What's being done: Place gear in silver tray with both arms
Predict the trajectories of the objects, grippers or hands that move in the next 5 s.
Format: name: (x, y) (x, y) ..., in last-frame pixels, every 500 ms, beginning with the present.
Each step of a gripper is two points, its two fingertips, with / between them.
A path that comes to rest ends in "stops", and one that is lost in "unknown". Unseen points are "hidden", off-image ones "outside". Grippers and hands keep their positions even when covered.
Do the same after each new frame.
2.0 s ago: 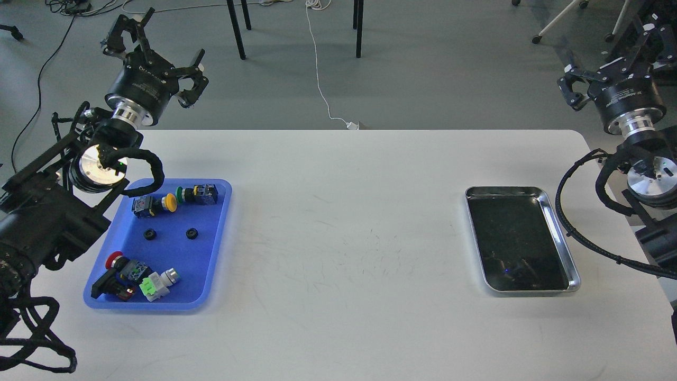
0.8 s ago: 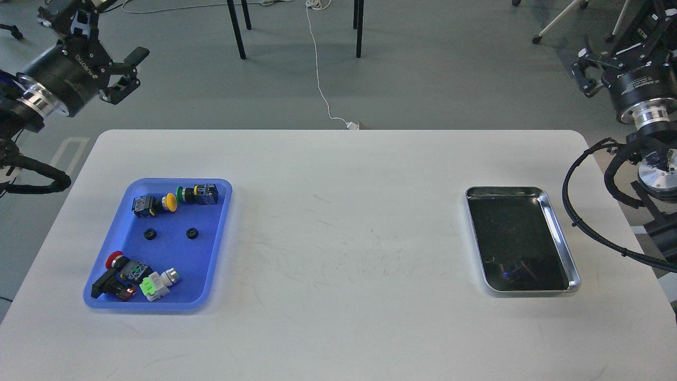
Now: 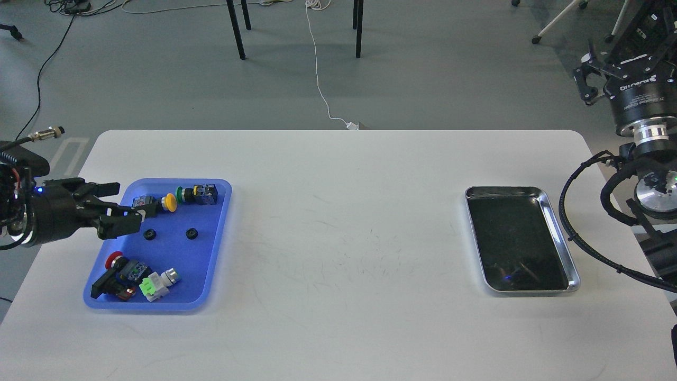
small black gear: (150, 234) hidden hidden (150, 234) (153, 234) (161, 229) (282, 182) (385, 210) (380, 230) (374, 239) (374, 239)
robot's left gripper: (153, 204)/(122, 189) (161, 226)/(142, 215) (164, 232)/(145, 223) (161, 241)/(141, 232) (161, 239)/(151, 235) (163, 233)/(160, 231) (268, 165)/(265, 163) (407, 221)/(404, 218) (385, 236)/(380, 229) (389, 248)/(374, 229) (419, 138)/(385, 139)
robot's right gripper: (663, 10)/(593, 36) (667, 17)/(597, 42) (668, 19)/(598, 44) (671, 17)/(601, 42) (674, 17)/(604, 41) outside/(606, 42) outside/(648, 59) outside/(670, 110) outside/(659, 105) outside/(658, 104) outside/(663, 85)

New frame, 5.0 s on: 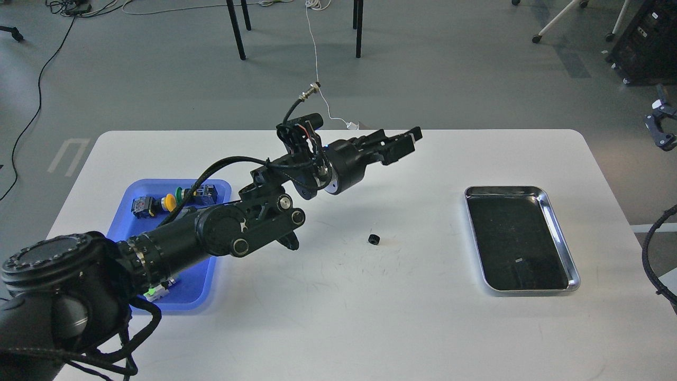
robot's left gripper: (420, 145)/(386, 144) outside/(259, 34) outside/(136, 23) outside/(121, 19) outside/(116, 17) outside/(104, 11) outside/(98, 11) outside/(98, 16) outside/(92, 20) outside/(90, 19) outside/(101, 23)
robot's right gripper: outside/(663, 88) outside outside/(429, 26) (352, 163)/(380, 159) (359, 236)/(378, 221) (352, 251)/(368, 231) (368, 245)/(382, 224) (376, 244)/(379, 237) (372, 221)/(373, 219) (504, 209)/(505, 207) (533, 265)/(540, 258)

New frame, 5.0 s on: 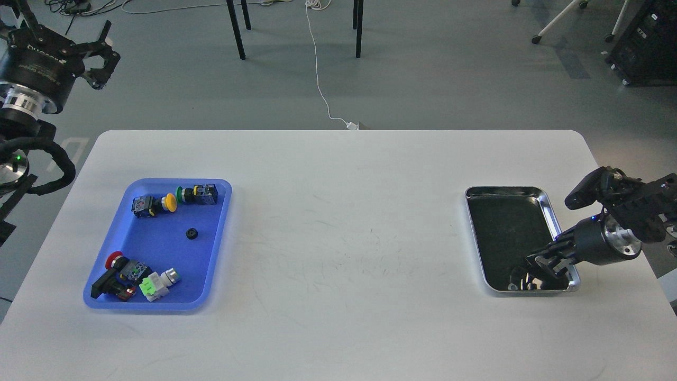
small black gear: (191, 233) (191, 233) (191, 233) (191, 233) (191, 233) (191, 233) (191, 233) (191, 233) (192, 233) (208, 208) (257, 126)
robot's left gripper: outside/(102, 23) outside/(99, 21) outside/(139, 20) (191, 94)/(167, 109) (195, 209)/(167, 192) (194, 230)/(177, 219) (205, 237)/(188, 226) (202, 235)/(185, 224) (199, 237)/(187, 230) (198, 230)/(193, 227) (260, 128)/(256, 125)
robot's right gripper: (532, 265)/(540, 257) (511, 254)/(529, 234) (485, 45)/(508, 57) outside/(561, 26) (617, 55)/(570, 96) (616, 59)/(567, 99) (616, 55)/(566, 95) (618, 52)/(567, 93) (617, 52)/(566, 93) (619, 51)/(567, 92) (669, 56)/(615, 100)

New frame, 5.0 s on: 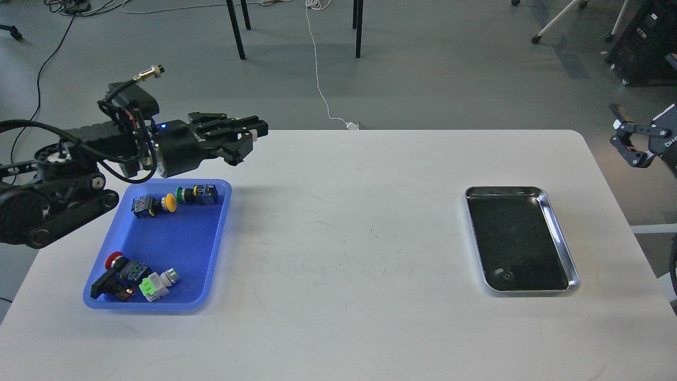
small black gear: (258, 124) (398, 204) (386, 238) (377, 240) (373, 239) (372, 239) (372, 239) (372, 239) hidden hidden hidden
robot's left gripper: (265, 127)/(260, 124) (404, 210)/(400, 204) (393, 242)/(389, 237) (381, 249)/(365, 229) (440, 183)/(408, 171) (285, 2)/(296, 49) outside/(212, 37) outside/(175, 34) outside/(171, 31) outside/(161, 29) outside/(159, 28)
robot's right gripper: (670, 57)/(617, 102) outside/(647, 134) outside/(647, 160) outside/(638, 157) outside/(653, 88) outside/(570, 39) (389, 73)/(416, 91) (335, 227)/(360, 209) (353, 238)/(374, 217) (363, 246)/(379, 228) (367, 244)/(379, 232)

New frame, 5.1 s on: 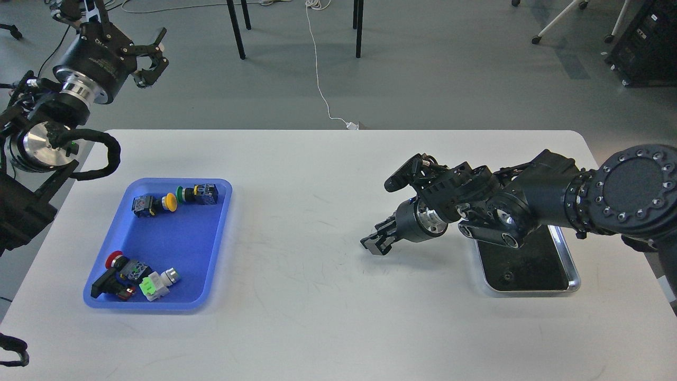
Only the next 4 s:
small black gear: hidden (371, 238) (374, 229) (400, 197) (511, 225) (513, 235) stops
robot's left gripper: outside/(158, 29) outside/(157, 34) outside/(153, 34) outside/(141, 28) outside/(143, 28) outside/(144, 29) outside/(143, 27) outside/(156, 17) outside/(154, 24)
robot's right gripper: (367, 244)/(377, 233) (369, 239)/(377, 232) (372, 232)/(375, 229) (408, 194)/(411, 191) (499, 225)/(503, 223) (501, 234)/(524, 220) (474, 100)/(506, 100) outside outside

